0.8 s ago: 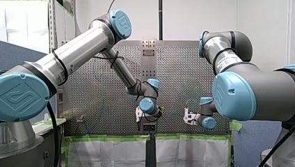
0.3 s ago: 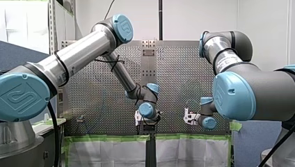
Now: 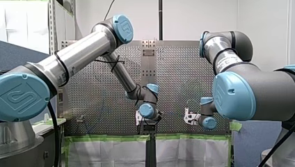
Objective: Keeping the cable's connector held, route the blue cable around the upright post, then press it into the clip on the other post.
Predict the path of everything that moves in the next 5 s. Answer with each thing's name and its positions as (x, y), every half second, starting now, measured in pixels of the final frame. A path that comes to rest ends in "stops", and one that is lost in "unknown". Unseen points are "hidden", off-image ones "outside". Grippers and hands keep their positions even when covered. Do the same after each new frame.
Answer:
robot's left gripper: (160, 116) (160, 115) (159, 116) (159, 115) (156, 107) (151, 105) (147, 102) (141, 99) (134, 97) (130, 90) (130, 75)
robot's right gripper: (193, 116) (194, 116) (194, 116) (194, 116) (194, 116) (194, 116) (193, 116) (193, 116) (194, 117) (199, 111) (200, 101)

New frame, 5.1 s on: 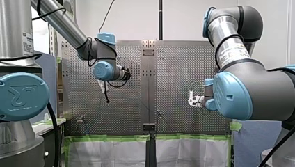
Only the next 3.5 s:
robot's left gripper: (129, 74) (124, 80) (124, 84) stops
robot's right gripper: (200, 99) (202, 94) stops

